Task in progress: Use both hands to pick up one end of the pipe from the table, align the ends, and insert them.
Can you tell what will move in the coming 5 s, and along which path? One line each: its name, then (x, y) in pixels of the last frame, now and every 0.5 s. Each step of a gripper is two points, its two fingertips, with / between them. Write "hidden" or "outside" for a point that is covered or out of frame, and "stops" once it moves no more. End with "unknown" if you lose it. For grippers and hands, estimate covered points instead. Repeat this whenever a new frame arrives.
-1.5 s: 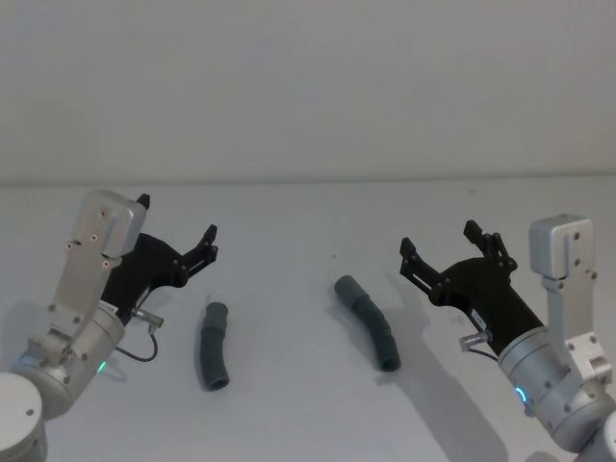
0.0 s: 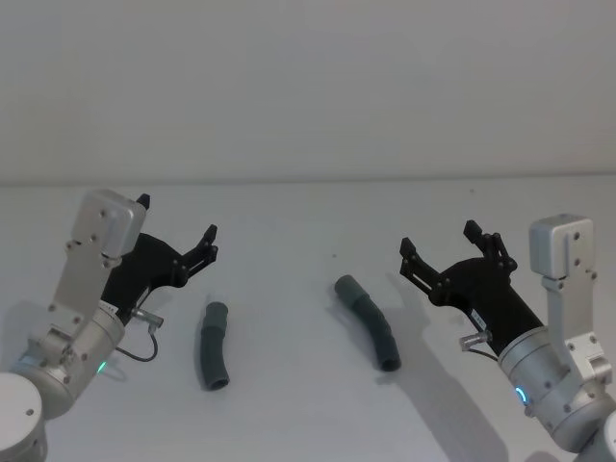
left gripper: (145, 196)/(213, 227) (145, 197)/(213, 228) (145, 198)/(213, 228) (150, 214)/(217, 237) (172, 236)/(239, 257) (177, 267)/(244, 287) (168, 288)/(238, 304) (164, 306)/(235, 315) (165, 317)/(234, 324) (167, 320)/(235, 329) (168, 322)/(235, 332)

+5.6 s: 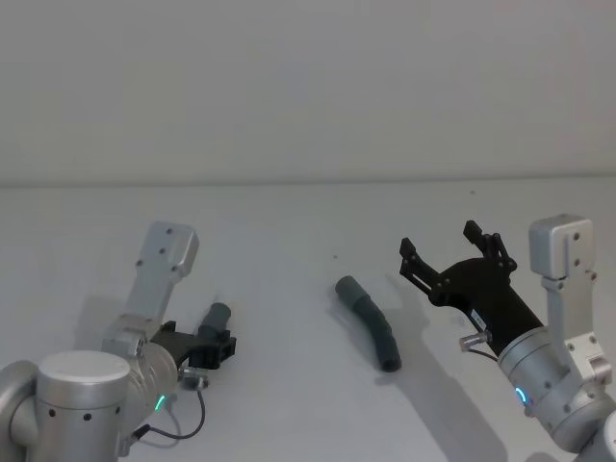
dark green pipe with white connector: (206, 341) (202, 340) (199, 339) (198, 339) (197, 339) (197, 339) (196, 339) (198, 319) (204, 291) (211, 265) (202, 253)
left gripper: (172, 322)/(226, 332) (176, 322)/(224, 331) (180, 323)/(221, 330) (183, 323)/(218, 330) (185, 324)/(216, 330) (186, 325)/(214, 330) (187, 325)/(214, 330) (191, 305)/(218, 313) (201, 273)/(226, 288) (213, 243)/(236, 266) (210, 231)/(228, 260)
right gripper: (405, 240)/(470, 222) (405, 240)/(470, 222) (405, 240)/(470, 222) (405, 240)/(470, 222) (405, 240)/(470, 222) (405, 240)/(470, 222) (405, 240)/(470, 222) (405, 240)/(470, 222) (401, 244)/(464, 225) (393, 250)/(453, 229) (371, 268)/(425, 244)

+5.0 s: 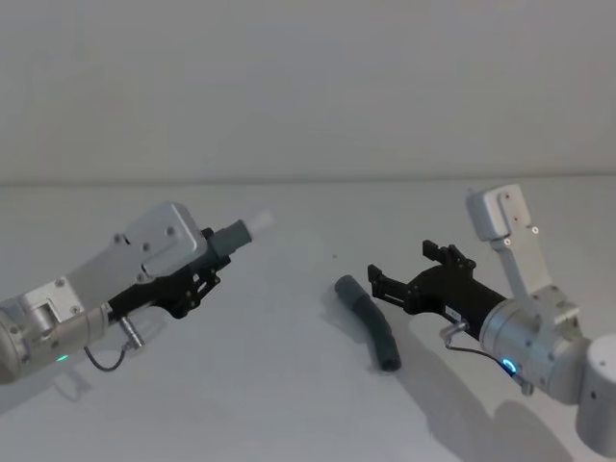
dark green pipe with white connector: (202, 253) (196, 245) (206, 247) (215, 249) (217, 254) (218, 258) stops
dark green pipe: (372, 320) (372, 320) (372, 320) (372, 320) (372, 320) (372, 320) (372, 320) (371, 321) (372, 321) (380, 314) (396, 293)
left gripper: (210, 231)/(228, 260) (210, 221)/(225, 253) (223, 221)/(236, 254) (233, 223)/(246, 255) (236, 228)/(247, 262) (238, 234)/(248, 268) stops
right gripper: (371, 268)/(425, 244) (355, 273)/(407, 250) (354, 278)/(404, 256) (351, 284)/(401, 262) (347, 295)/(397, 271) (343, 306)/(392, 281) (342, 312)/(388, 289) (344, 312)/(380, 293) (352, 311)/(372, 297) (361, 303)/(377, 290) (375, 285)/(389, 269)

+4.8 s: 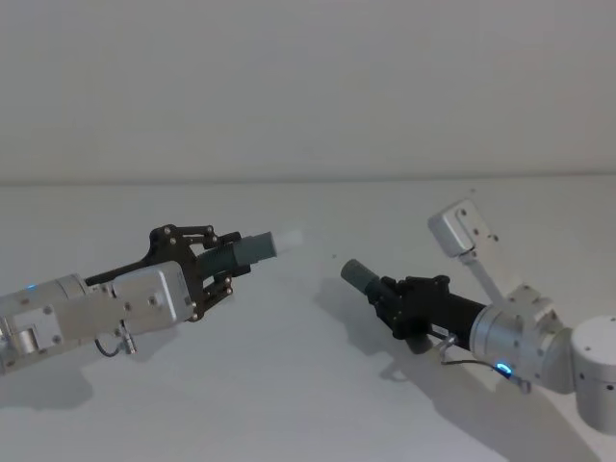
dark green pipe: (389, 303) (406, 278) (419, 255) (418, 242) (409, 235) (400, 229) (385, 231) (374, 234) (366, 237) (361, 235) (358, 232)
right gripper: (370, 294)/(384, 279) (384, 273)/(398, 254) (398, 257)/(407, 233) (399, 253)/(403, 223) (391, 248)/(393, 218) (382, 244)/(383, 213) (367, 245)/(367, 214) (356, 248)/(355, 218) (348, 251)/(347, 221) (344, 250)/(342, 221) (342, 247)/(340, 218)

